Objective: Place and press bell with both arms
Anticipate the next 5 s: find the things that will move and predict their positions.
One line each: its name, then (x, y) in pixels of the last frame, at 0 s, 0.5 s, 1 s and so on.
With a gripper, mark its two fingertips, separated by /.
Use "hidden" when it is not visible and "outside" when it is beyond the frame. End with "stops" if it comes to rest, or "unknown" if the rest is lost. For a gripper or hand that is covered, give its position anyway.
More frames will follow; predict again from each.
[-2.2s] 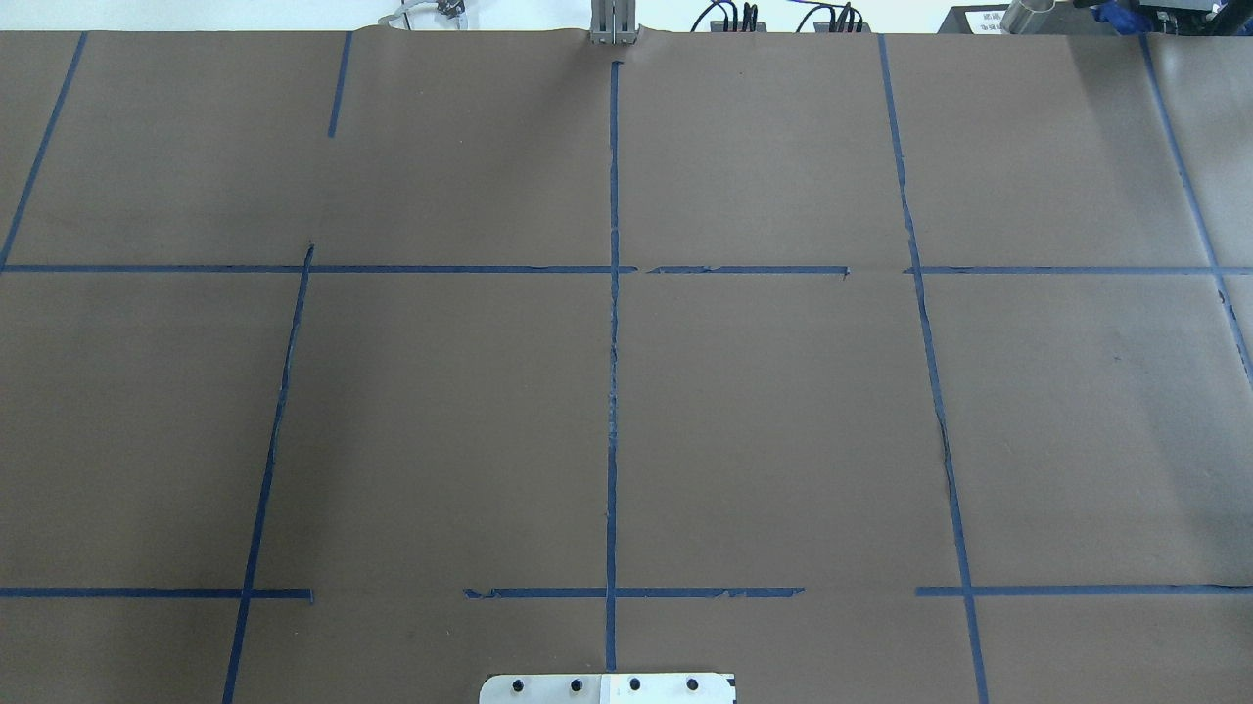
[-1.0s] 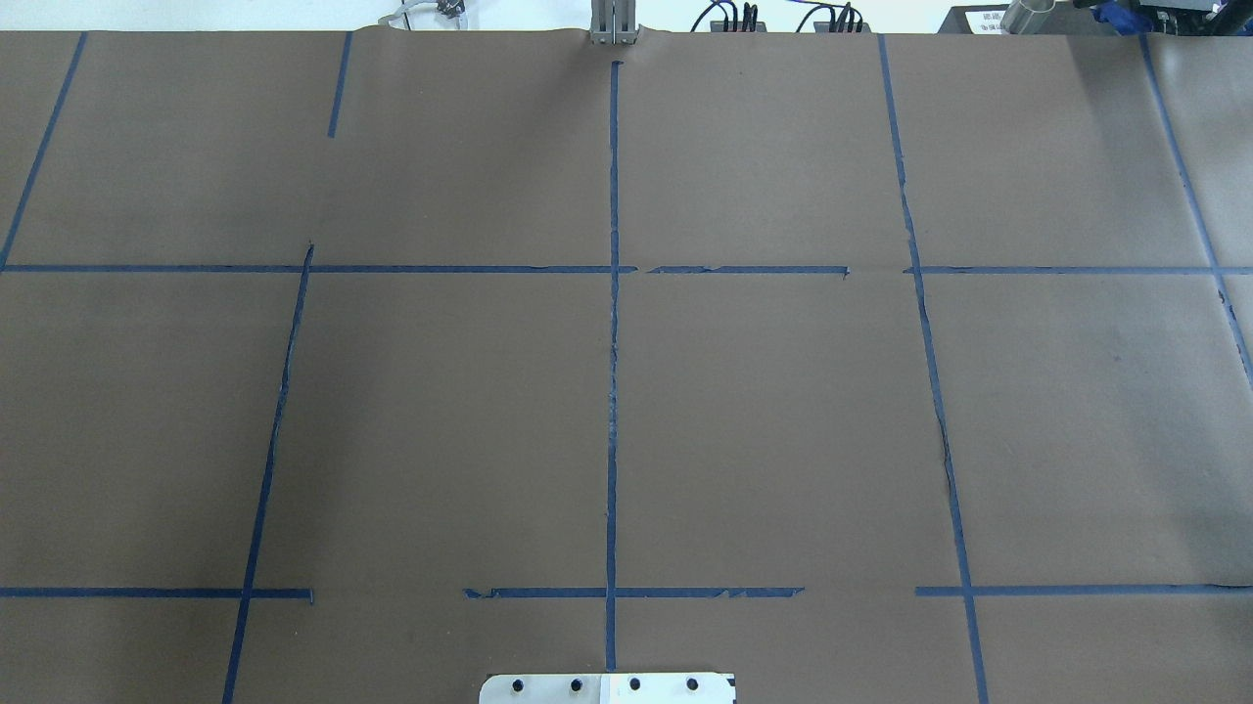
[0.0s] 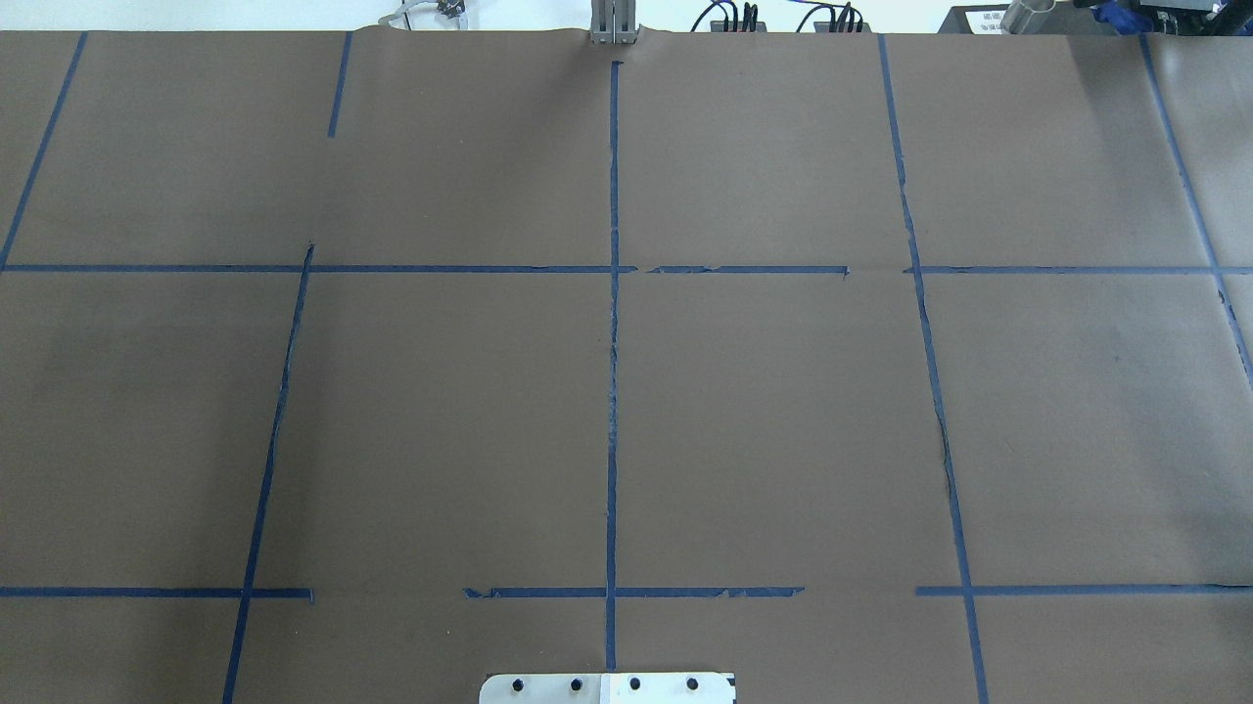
light blue bell: hidden hidden hidden hidden hidden hidden hidden hidden hidden (417, 415) (516, 357)
robot's left gripper: outside outside outside outside outside outside outside outside (168, 524)/(213, 520) (382, 427)/(434, 416) (539, 330)/(590, 319)

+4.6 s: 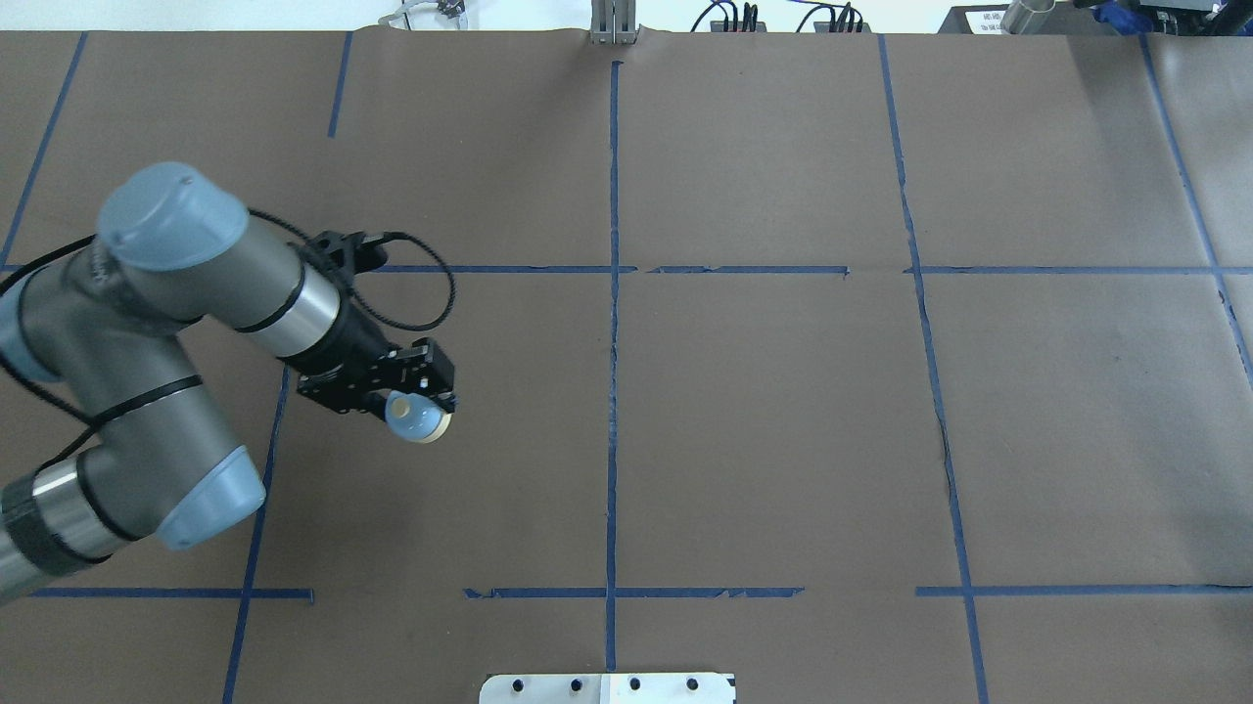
light blue bell: (417, 415) (533, 346) (612, 303) (616, 310) stops
robot's left gripper: (411, 408)/(464, 398) (555, 321)/(606, 311) (586, 309)/(634, 301) (591, 316)/(639, 307) (588, 320)/(641, 311) (580, 295)/(648, 283) (516, 235)/(589, 217) (358, 266)/(433, 246) (247, 288)/(325, 276) (185, 298)/(265, 290) (164, 308)/(245, 301)
robot's right gripper: outside outside outside outside outside outside (1085, 272)/(1151, 266) (864, 269)/(934, 276) (673, 278)/(738, 296) (626, 296)/(629, 297) (613, 304)/(613, 304)

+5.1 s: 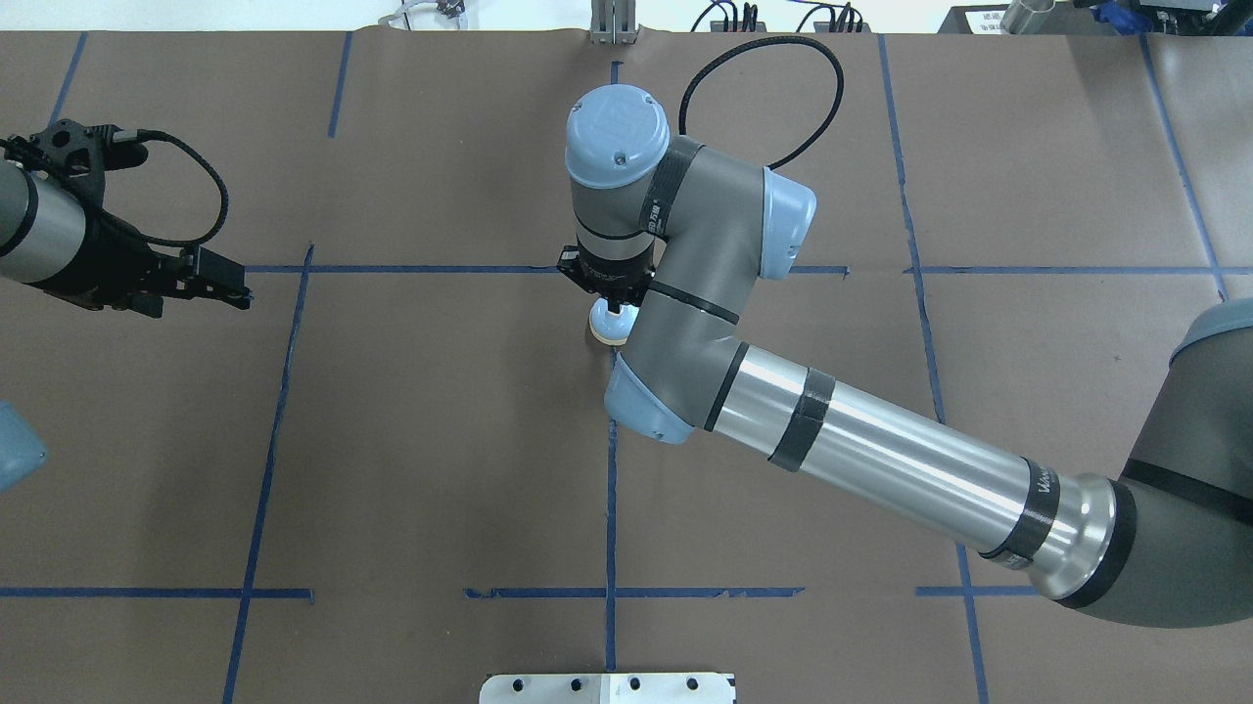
robot's left gripper: (163, 308)/(244, 300) (159, 311)/(240, 303) (158, 312)/(240, 304) (157, 313)/(239, 305) (122, 314)/(204, 314) outside/(44, 299) outside outside outside stops
robot's right gripper: (613, 304)/(613, 304) (610, 313)/(610, 313) (603, 302)/(603, 302) (638, 268)/(638, 268) (840, 242)/(840, 242) (1123, 233)/(1147, 235) outside outside outside stops

